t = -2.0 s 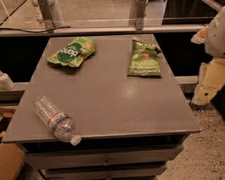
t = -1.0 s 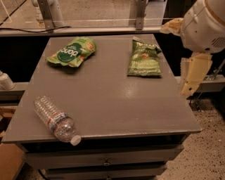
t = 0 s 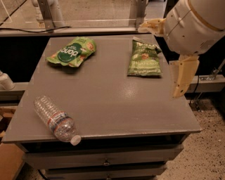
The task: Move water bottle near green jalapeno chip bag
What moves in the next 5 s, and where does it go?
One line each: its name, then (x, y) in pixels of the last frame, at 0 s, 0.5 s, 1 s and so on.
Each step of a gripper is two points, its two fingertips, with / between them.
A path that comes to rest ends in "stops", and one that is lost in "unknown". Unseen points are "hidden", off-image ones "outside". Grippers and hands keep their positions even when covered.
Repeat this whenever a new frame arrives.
robot gripper with yellow fingers: (139, 30)/(174, 98) (132, 31)/(173, 99) (111, 44)/(163, 101) (85, 64)/(149, 105) (62, 83)/(133, 107) (61, 82)/(134, 107) (54, 87)/(131, 105) (41, 92)/(118, 95) (31, 94)/(102, 86) (31, 102)/(98, 89) (32, 110)/(94, 91)

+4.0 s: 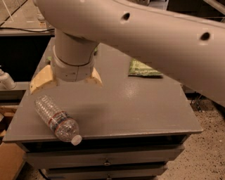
clear plastic water bottle: (56, 120) (56, 120) (56, 120) (58, 120) (65, 119) (72, 115) (78, 107) (83, 98) (84, 95) (93, 84) (102, 73)
robot gripper with yellow fingers: (31, 94)/(102, 86) (31, 102)/(98, 89) (32, 110)/(94, 91) (35, 117)/(89, 95) (49, 117)/(78, 103) (56, 111)/(81, 100) (64, 101)/(89, 94) (72, 88)/(98, 86) (75, 84)/(101, 84) (85, 73)/(110, 75) (95, 62)/(119, 65)

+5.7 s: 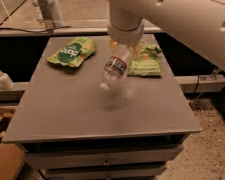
clear plastic water bottle: (117, 64) (125, 62) (128, 60) (139, 58) (148, 57) (150, 62) (151, 69) (151, 73) (152, 75) stops
robot gripper with yellow fingers: (113, 53)/(135, 59) (123, 52)/(144, 59) (127, 50)/(147, 58) (141, 47)/(158, 57) (154, 48)/(167, 59) (156, 55)/(168, 66) (156, 62)/(167, 73) (156, 66)/(166, 78) (156, 69)/(166, 81) (157, 69)/(167, 83) (156, 69)/(166, 83)

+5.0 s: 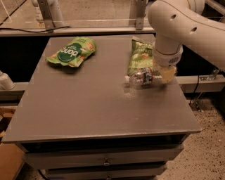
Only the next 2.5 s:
clear plastic water bottle: (152, 76) (153, 78) (155, 79) (155, 78) stops
robot gripper with yellow fingers: (156, 69)/(166, 83) (152, 61)/(170, 89) (150, 52)/(176, 92) (153, 47)/(179, 89) (159, 39)/(183, 86) (179, 32)/(197, 87)

